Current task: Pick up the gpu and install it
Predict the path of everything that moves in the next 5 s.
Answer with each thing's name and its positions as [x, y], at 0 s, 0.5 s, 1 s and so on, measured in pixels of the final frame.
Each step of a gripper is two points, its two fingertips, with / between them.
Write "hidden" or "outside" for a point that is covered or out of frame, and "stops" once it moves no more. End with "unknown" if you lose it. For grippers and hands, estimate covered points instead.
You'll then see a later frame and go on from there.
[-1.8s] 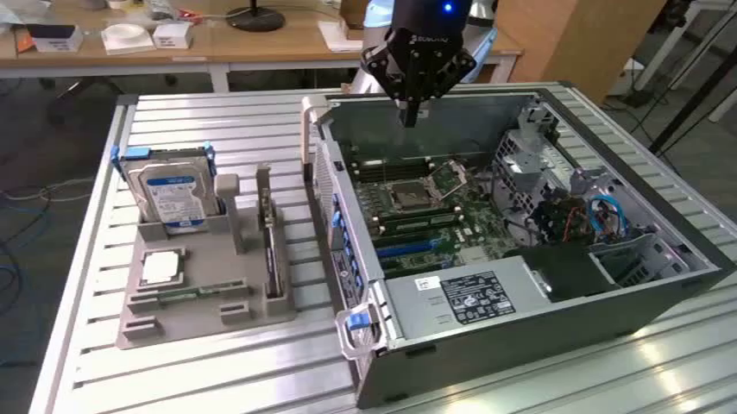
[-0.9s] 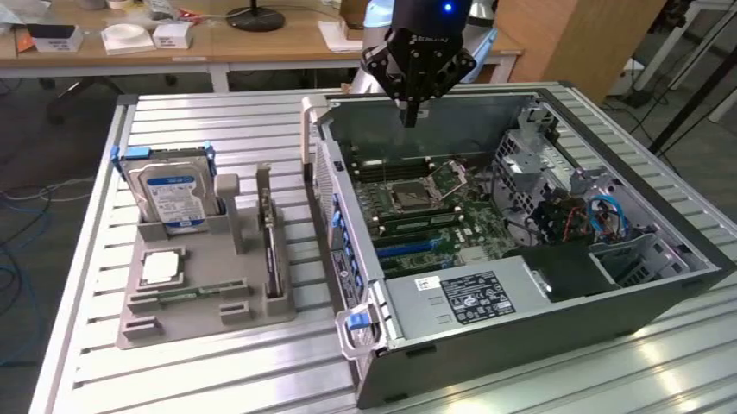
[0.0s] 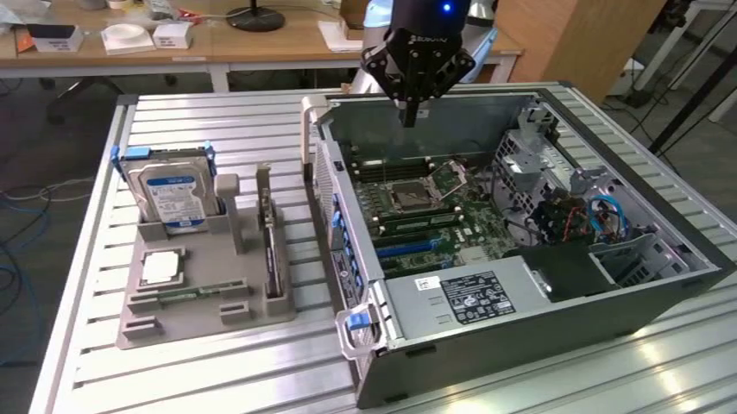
gripper: [406, 123]/[405, 123] [403, 124]/[402, 124] [398, 125]/[398, 125] [394, 125]/[393, 125] [386, 127]/[385, 127] [379, 128]/[378, 128] [373, 129]/[372, 129] [367, 130]/[367, 130] [361, 131]/[360, 131] [356, 131]/[355, 131] [352, 132]/[352, 132]

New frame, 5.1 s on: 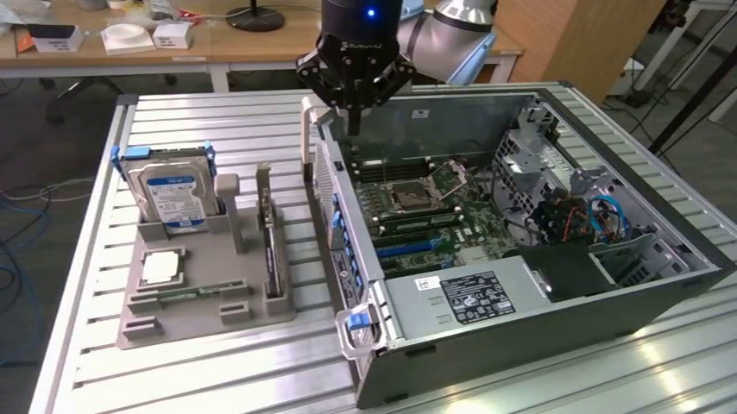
gripper: [351, 132]/[351, 132] [347, 133]/[347, 133] [343, 134]/[342, 134] [338, 134]/[338, 134] [334, 135]/[333, 135] [329, 136]/[329, 136] [325, 137]/[324, 137] [320, 137]/[319, 137] [314, 138]/[314, 138] [309, 139]/[309, 139] [305, 140]/[304, 140]

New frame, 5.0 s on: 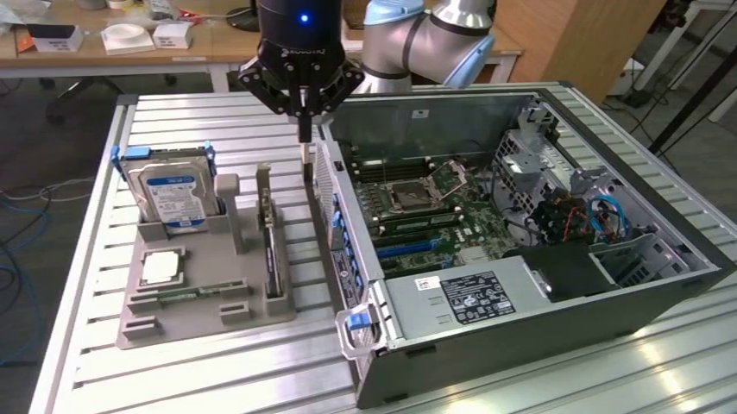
gripper: [305, 140]/[304, 140] [301, 140]/[301, 140] [297, 141]/[297, 141] [293, 142]/[292, 142] [289, 142]/[288, 142] [284, 143]/[284, 143] [280, 143]/[280, 144] [276, 144]/[276, 144] [272, 145]/[272, 145] [268, 145]/[268, 146] [266, 146]/[266, 146]

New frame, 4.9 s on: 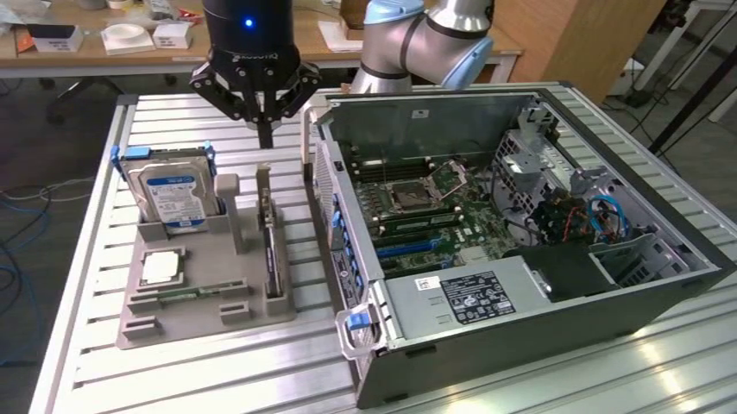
gripper: [267, 146]/[266, 146] [266, 146]/[266, 146] [266, 146]/[266, 146] [270, 146]/[263, 146] [280, 145]/[252, 146] [282, 144]/[249, 146] [283, 145]/[249, 146] [283, 147]/[250, 148] [283, 149]/[250, 151] stops

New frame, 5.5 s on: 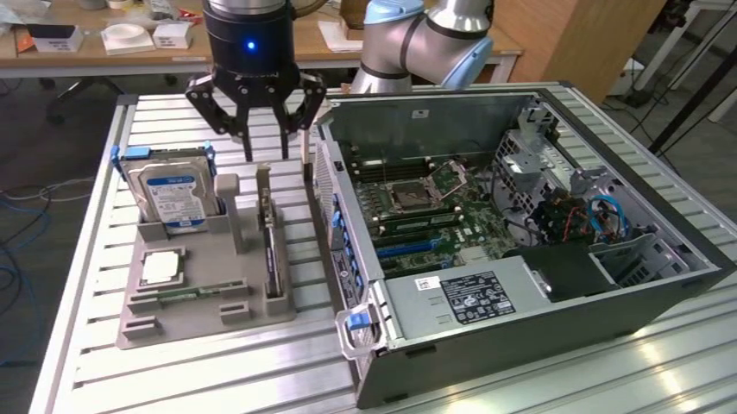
gripper: [283, 156]/[251, 158] [283, 158]/[252, 160] [284, 160]/[252, 162] [284, 162]/[252, 164] [284, 164]/[252, 166] [284, 166]/[253, 168] [284, 168]/[253, 170] [284, 170]/[253, 172] stops

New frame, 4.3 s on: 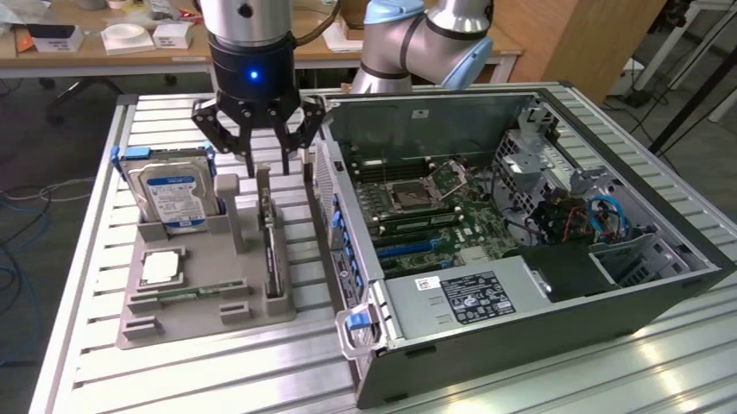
gripper: [284, 173]/[254, 175] [284, 174]/[254, 176] [284, 176]/[254, 178] [285, 177]/[254, 180] [285, 179]/[254, 181] [285, 182]/[255, 184] [286, 186]/[255, 188] [286, 190]/[256, 192] [286, 193]/[255, 196] [286, 197]/[255, 199] [286, 200]/[255, 203]

